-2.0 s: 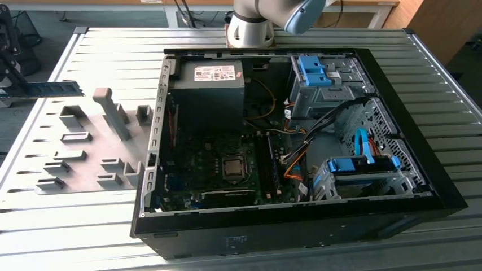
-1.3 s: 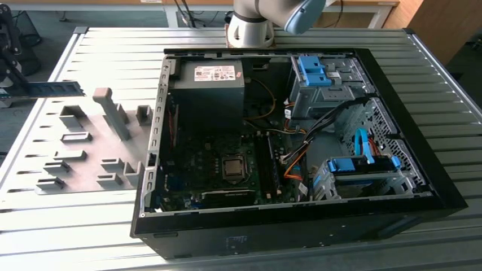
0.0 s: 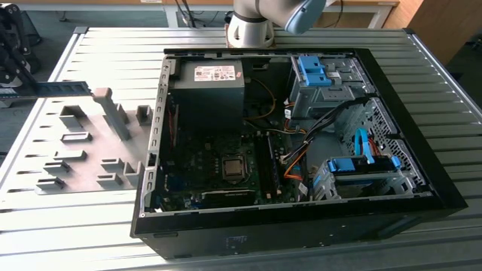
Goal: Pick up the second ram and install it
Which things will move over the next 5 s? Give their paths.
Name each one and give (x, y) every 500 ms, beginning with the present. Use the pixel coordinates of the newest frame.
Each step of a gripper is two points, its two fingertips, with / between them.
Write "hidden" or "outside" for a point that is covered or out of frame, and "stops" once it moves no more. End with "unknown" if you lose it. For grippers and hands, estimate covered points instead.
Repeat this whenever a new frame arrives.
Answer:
RAM stick: (37, 90) (41, 90) (44, 89) (48, 89) (52, 89) (56, 89) (60, 89) (65, 89) (69, 89) (74, 89) (78, 89)
gripper: (33, 94)/(32, 96) (37, 94)/(36, 96) (41, 94)/(40, 96) (45, 94)/(44, 96) (49, 94)/(48, 96) (53, 94)/(52, 96) (57, 94)/(56, 96) (62, 93)/(61, 96) (66, 93)/(65, 96) (70, 93)/(69, 95) (74, 93)/(74, 95)

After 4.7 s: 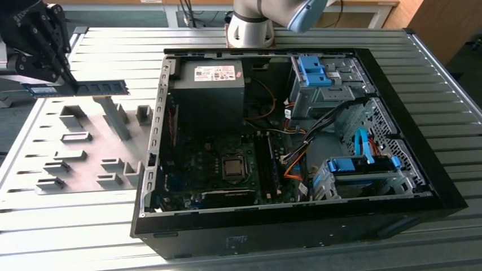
RAM stick: (75, 89) (80, 88) (85, 88) (90, 88) (96, 88) (103, 88) (109, 88) (115, 87) (122, 87) (128, 87) (134, 87)
gripper: (72, 93)/(71, 95) (76, 93)/(76, 95) (81, 93)/(80, 95) (86, 93)/(85, 95) (92, 93)/(91, 95) (97, 93)/(96, 95) (102, 93)/(101, 95) (108, 93)/(107, 95) (117, 92)/(116, 94) (122, 92)/(122, 94) (129, 92)/(129, 94)

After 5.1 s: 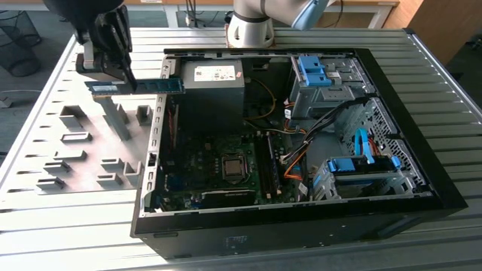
RAM stick: (135, 87) (142, 87) (150, 86) (159, 86) (167, 86) (175, 86) (183, 86) (192, 85) (200, 85) (209, 85) (216, 85)
gripper: (131, 92)/(130, 94) (138, 92)/(138, 94) (146, 92)/(146, 94) (155, 91)/(154, 94) (163, 91)/(162, 93) (171, 91)/(170, 93) (178, 91)/(178, 93) (186, 91)/(186, 93) (195, 91)/(195, 93) (203, 90)/(203, 92) (210, 90)/(210, 92)

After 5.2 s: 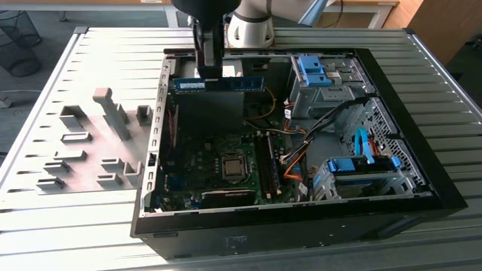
RAM stick: (219, 84) (228, 84) (236, 84) (246, 84) (255, 84) (262, 84) stops
gripper: (213, 90)/(213, 92) (221, 90)/(221, 92) (229, 90)/(229, 92) (238, 89)/(238, 91) (247, 89)/(247, 91) (255, 89)/(255, 91) stops

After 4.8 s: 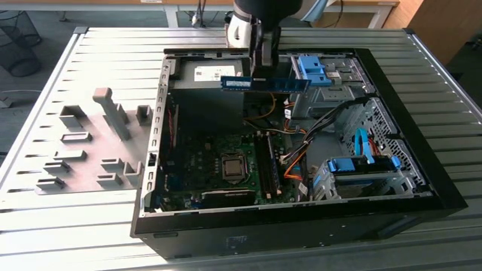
RAM stick: (264, 85) (264, 86) (264, 87) (265, 88) (265, 90) (266, 92) (266, 93) (265, 95) (264, 96) stops

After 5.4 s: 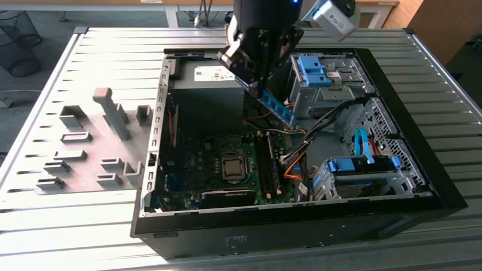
RAM stick: (263, 99) (263, 100) (264, 101) (264, 101) (264, 101) (264, 103) (265, 105) (266, 108) (266, 111) (267, 115) (267, 118)
gripper: (258, 97)/(256, 98) (258, 97)/(255, 99) (258, 98)/(255, 99) (258, 98)/(255, 99) (258, 98)/(255, 99) (258, 98)/(255, 99) (258, 99)/(255, 100) (261, 102)/(259, 103) (261, 106)/(258, 107) (260, 109)/(258, 110) (264, 111)/(261, 111)

